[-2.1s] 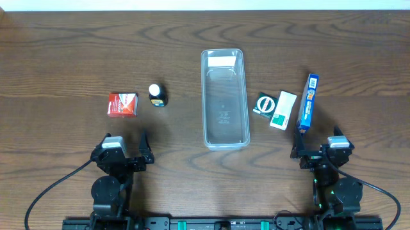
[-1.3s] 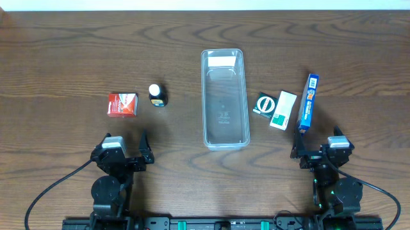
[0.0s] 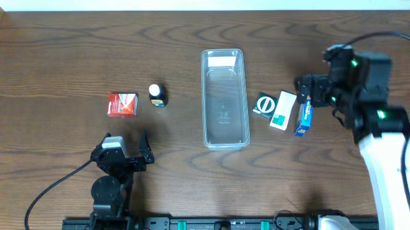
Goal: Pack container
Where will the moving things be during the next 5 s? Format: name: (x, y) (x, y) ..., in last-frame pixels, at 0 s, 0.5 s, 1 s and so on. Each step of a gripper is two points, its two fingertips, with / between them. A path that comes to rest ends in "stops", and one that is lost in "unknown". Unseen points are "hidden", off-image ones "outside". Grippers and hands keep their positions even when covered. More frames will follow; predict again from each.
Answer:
blue and white box: (307, 105) (307, 105) (308, 105) (298, 100) (244, 77) (226, 82) (226, 93) (225, 95) (227, 95) (227, 93) (222, 91)
robot's right gripper: (296, 79)/(330, 77) (300, 100)/(322, 107) (307, 103)/(317, 106) (304, 90)/(304, 90) (239, 72)/(240, 72) (222, 78)/(224, 78) (215, 78)/(224, 79) (214, 77)/(225, 79) (223, 81)/(231, 82) (224, 86)/(230, 86) (217, 77)/(223, 79)

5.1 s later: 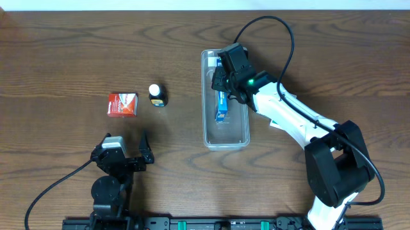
blue and white box: (221, 90) (222, 90) (217, 88) (214, 87) (217, 86) (219, 86) (221, 86) (222, 86) (224, 85) (225, 82) (225, 82)
clear plastic container: (225, 99) (225, 99) (225, 99) (225, 99) (225, 99) (225, 99) (225, 99) (225, 99) (226, 96) (227, 90) (227, 90)
robot's right gripper: (217, 77)/(223, 79) (219, 78)/(226, 80) (214, 76)/(220, 77) (209, 73)/(214, 74) (210, 78)/(221, 80) (222, 75)/(233, 77) (230, 75)/(230, 75) (216, 99)/(216, 99) (218, 98)/(218, 98) (224, 91)/(226, 91) (265, 85)/(292, 91)

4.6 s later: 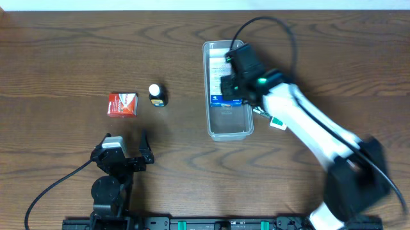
white Panadol box: (283, 110) (283, 110) (284, 111) (263, 107) (242, 103) (220, 100) (225, 107) (230, 114) (233, 117) stops
robot's right gripper: (228, 85)/(233, 85) (272, 93)/(298, 101) (278, 107)/(299, 117) (282, 112)/(293, 117) (264, 77)/(278, 80) (217, 68)/(232, 68) (216, 78)/(227, 77) (219, 86)/(239, 82) (221, 105)/(237, 99) (225, 124)/(243, 113) (226, 128)/(242, 114)

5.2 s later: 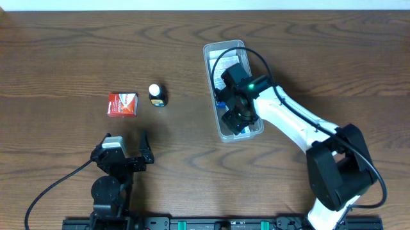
robot's right gripper: (229, 128)/(243, 117) (233, 123)/(243, 116) (235, 118)/(238, 116) (235, 117)/(235, 117) (236, 115)/(236, 115) (237, 119)/(237, 119) (237, 120)/(237, 120) (223, 123)/(224, 123) (212, 109)/(215, 109) (222, 89)/(230, 88) (279, 78)/(292, 84)

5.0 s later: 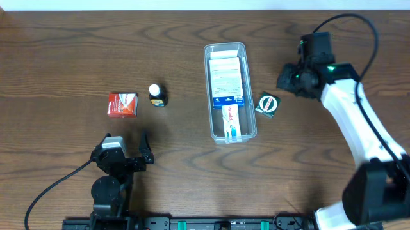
white Panadol box: (231, 123) (227, 124) (220, 125) stops
dark green box with white ring: (268, 105) (268, 105) (268, 105) (268, 105) (271, 105) (273, 93) hidden (215, 111) stops
clear plastic container: (229, 93) (227, 93) (222, 95) stops
robot's right gripper: (279, 78)/(292, 84) (250, 101)/(260, 104) (253, 97)/(280, 102) (257, 99)/(282, 105) (264, 103)/(281, 108) (266, 96)/(282, 100) (240, 75)/(258, 75) (204, 103)/(226, 100) (211, 90)/(233, 89) (293, 48)/(323, 61) (302, 60)/(332, 75)

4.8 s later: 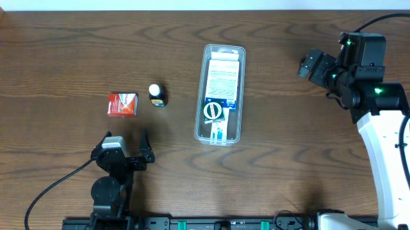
red and white box: (122, 105) (122, 105) (122, 105) hidden (120, 105) (114, 92) (147, 75) (214, 71) (227, 72) (226, 75) (225, 77)
robot's left gripper: (112, 127)/(147, 127) (100, 115)/(136, 109) (97, 96)/(129, 90) (110, 100)/(140, 101) (110, 98)/(138, 98) (108, 92)/(134, 93) (132, 64)/(161, 70) (215, 60)/(240, 72) (217, 57)/(246, 68) (203, 52)/(235, 63) (144, 72)/(178, 73)

